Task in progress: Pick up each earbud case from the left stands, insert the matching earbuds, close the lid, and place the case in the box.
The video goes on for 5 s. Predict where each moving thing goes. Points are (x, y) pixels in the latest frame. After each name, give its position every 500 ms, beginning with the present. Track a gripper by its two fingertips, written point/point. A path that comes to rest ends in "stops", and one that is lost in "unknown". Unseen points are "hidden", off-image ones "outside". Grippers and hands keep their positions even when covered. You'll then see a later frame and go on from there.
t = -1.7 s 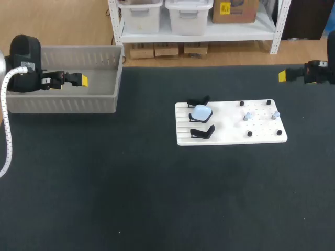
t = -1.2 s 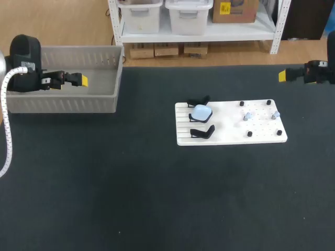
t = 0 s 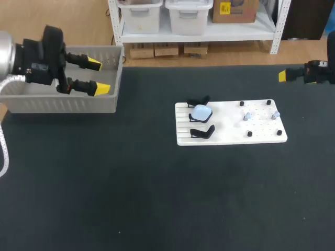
robot's left gripper: (100, 67)/(108, 88) (110, 69)/(109, 91) (115, 78)/(114, 98) (137, 88)/(136, 109) (159, 90)/(157, 111) (176, 98)/(174, 113) (184, 105)/(183, 119) (190, 108)/(190, 120) (196, 109)/(195, 120) (198, 109)/(198, 119) (199, 111)/(199, 120)

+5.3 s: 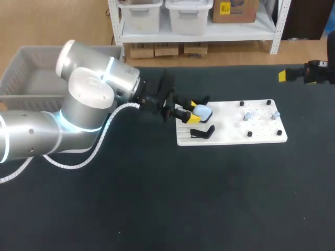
light blue earbud case: (202, 112) (202, 110) (199, 98) (201, 96) (201, 98) (201, 100) stops
robot's left gripper: (199, 111)/(199, 120) (199, 111)/(199, 116) (195, 95)/(195, 101) (199, 94)/(199, 101) (198, 98)/(198, 105) stops
robot's right gripper: (281, 79)/(304, 80) (281, 79)/(304, 80) (281, 79)/(304, 80) (281, 79)/(304, 80) (281, 79)/(304, 80) (279, 80)/(303, 80) (263, 91)/(285, 85) (245, 103)/(266, 94) (220, 108)/(240, 99) (205, 112)/(224, 103) (200, 109)/(219, 101)

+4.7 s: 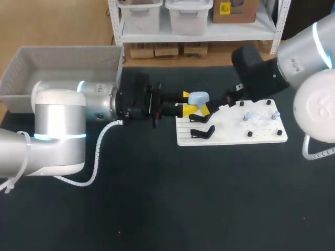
robot's right gripper: (203, 112)/(222, 103) (199, 108)/(219, 100) (202, 105)/(222, 98) (203, 98)/(224, 91) (228, 92)/(249, 79) (260, 102)/(283, 85) (275, 111)/(299, 95) (272, 117)/(295, 105) (272, 118)/(290, 109) (273, 117)/(285, 111) (273, 117)/(284, 112)

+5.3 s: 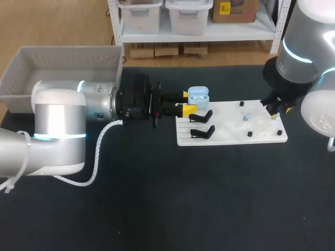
light blue earbud case: (198, 98) (198, 98) (198, 98) (198, 98) (198, 98) (198, 98) (198, 98) (198, 98) (198, 99) (196, 102) (194, 105)
light blue earbud: (276, 115) (276, 115) (276, 115) (266, 112) (255, 110) (245, 107) (233, 104) (220, 101) (201, 97) (201, 96) (198, 96)
robot's left gripper: (197, 100)/(197, 107) (197, 100)/(197, 107) (197, 100)/(197, 107) (197, 100)/(197, 107) (197, 100)/(197, 107) (197, 100)/(197, 107) (197, 100)/(197, 107) (197, 100)/(197, 107) (197, 101)/(197, 108) (193, 104)/(193, 112) (193, 106)/(192, 113)
robot's right gripper: (273, 116)/(283, 111) (273, 116)/(282, 113) (275, 117)/(281, 114) (275, 116)/(280, 114) (269, 108)/(274, 106) (242, 108)/(248, 106) (233, 107)/(239, 105) (216, 104)/(224, 103) (199, 98)/(206, 98) stops

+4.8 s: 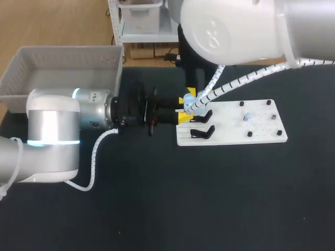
light blue earbud: (200, 95) (196, 97) (191, 99) (192, 101) (194, 101) (197, 101) (198, 104) stops
robot's right gripper: (199, 96)/(206, 96) (197, 97)/(204, 98) (193, 99)/(199, 101) (192, 101)/(198, 103) (194, 99)/(200, 102) (197, 100)/(203, 103) (197, 101)/(202, 104) (186, 92)/(206, 100) (227, 93)/(250, 99) (242, 99)/(261, 104) (249, 114)/(266, 117)

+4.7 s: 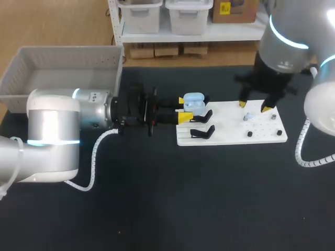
light blue earbud: (248, 116) (248, 116) (248, 116) (248, 116) (248, 116) (249, 114) (250, 112) (249, 110) (236, 104) (223, 98) (213, 93)
robot's right gripper: (245, 106)/(262, 110) (249, 117)/(264, 120) (246, 117)/(260, 119) (244, 117)/(257, 119) (244, 117)/(255, 119) (244, 117)/(253, 119) (247, 118)/(252, 119) (249, 108)/(255, 109) (248, 89)/(255, 88) (225, 89)/(231, 87) (208, 95)/(214, 92)

